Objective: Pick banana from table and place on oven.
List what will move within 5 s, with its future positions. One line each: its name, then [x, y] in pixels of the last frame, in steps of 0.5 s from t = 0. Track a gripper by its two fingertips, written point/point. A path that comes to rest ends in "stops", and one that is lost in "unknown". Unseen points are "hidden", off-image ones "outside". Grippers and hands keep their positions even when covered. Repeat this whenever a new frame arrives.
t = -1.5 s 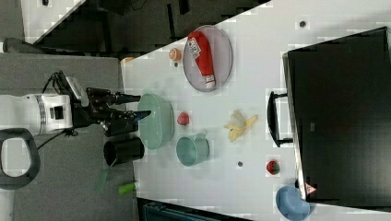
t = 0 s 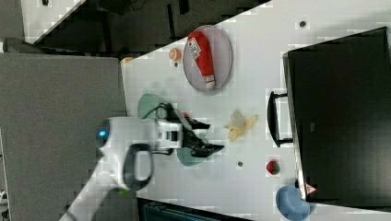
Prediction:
peeled toy banana: [239, 125] [239, 125] [239, 128] [236, 129] [213, 138] [181, 145] [153, 139] [207, 146] [297, 163] [329, 178] [327, 179]
black robot gripper: [210, 126]/[224, 147] [226, 117]/[240, 135] [234, 118]/[247, 134] [238, 118]/[246, 129] [218, 125]/[223, 133] [188, 128]/[192, 137] [159, 120]/[165, 131] [213, 128]/[220, 137] [305, 150]/[310, 158] [311, 161]/[318, 174] [236, 137]/[255, 158]

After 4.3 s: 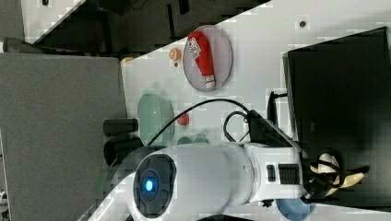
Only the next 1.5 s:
black robot gripper: [337, 169]/[341, 179] [263, 146]/[278, 164] [189, 125]/[213, 150] [115, 136]/[132, 160]

